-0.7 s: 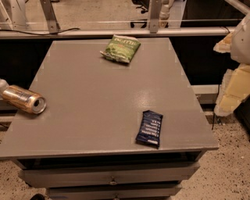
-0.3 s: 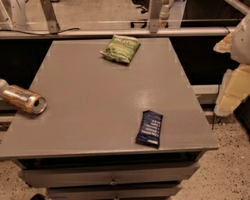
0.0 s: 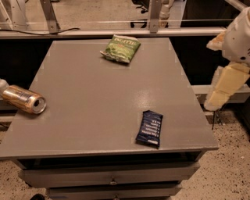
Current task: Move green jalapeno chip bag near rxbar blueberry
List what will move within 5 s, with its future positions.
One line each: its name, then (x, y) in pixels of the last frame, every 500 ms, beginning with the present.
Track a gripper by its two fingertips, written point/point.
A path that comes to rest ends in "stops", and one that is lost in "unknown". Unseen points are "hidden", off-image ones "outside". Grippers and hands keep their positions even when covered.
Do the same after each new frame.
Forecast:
green jalapeno chip bag: (121, 49) (121, 49) (121, 49) (121, 49) (121, 49) (121, 49) (121, 48) (122, 47) (126, 43) (131, 39) (142, 46)
robot gripper with yellow fingers: (209, 108)/(211, 93) (181, 88)/(183, 77) (155, 74)/(158, 65) (134, 65)/(139, 57) (122, 64)/(127, 56) (117, 61)/(122, 53) (118, 57)/(121, 52) (121, 52)/(123, 49) (125, 47)/(127, 45) (131, 44)/(133, 41) (142, 51)/(145, 48)

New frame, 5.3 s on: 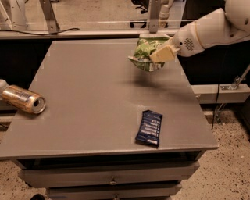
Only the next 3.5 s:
green jalapeno chip bag: (150, 53) (157, 70) (157, 82) (155, 88) (154, 91) stops
robot gripper with yellow fingers: (151, 58)/(153, 55) (159, 76)/(161, 72) (160, 89)/(162, 84) (159, 95)/(161, 90) (157, 101)/(161, 91) (157, 107)/(163, 92) (164, 109)/(169, 98) (191, 88)/(196, 78)

